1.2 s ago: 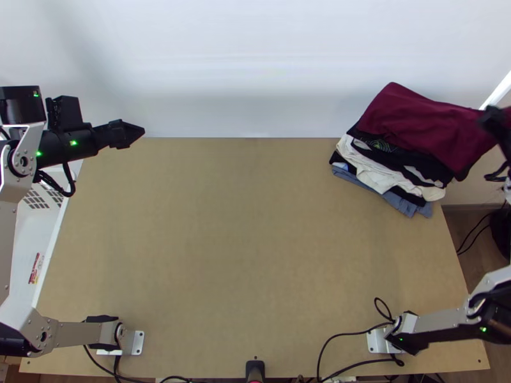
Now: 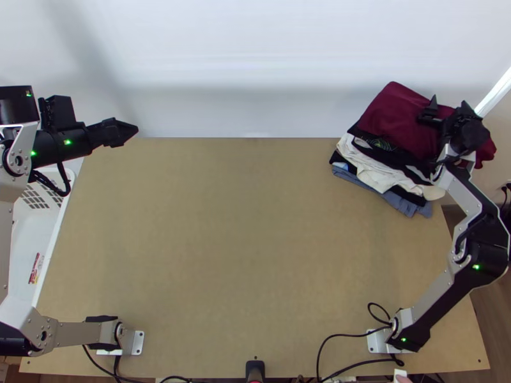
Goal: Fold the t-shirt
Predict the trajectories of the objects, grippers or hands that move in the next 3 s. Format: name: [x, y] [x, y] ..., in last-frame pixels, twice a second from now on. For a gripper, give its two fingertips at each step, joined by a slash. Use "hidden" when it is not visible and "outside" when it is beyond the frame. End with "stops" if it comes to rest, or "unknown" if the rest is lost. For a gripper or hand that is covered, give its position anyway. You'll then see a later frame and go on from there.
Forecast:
robot's left gripper: [127, 130]/[127, 130] [127, 130]/[127, 130] [110, 127]/[110, 127] [21, 82]/[21, 82] outside [42, 225]/[42, 225] [70, 236]/[70, 236]
robot's right gripper: [448, 96]/[448, 96] [442, 56]/[442, 56] [409, 75]/[409, 75] outside [471, 168]/[471, 168] [417, 210]/[417, 210] [374, 230]/[374, 230]

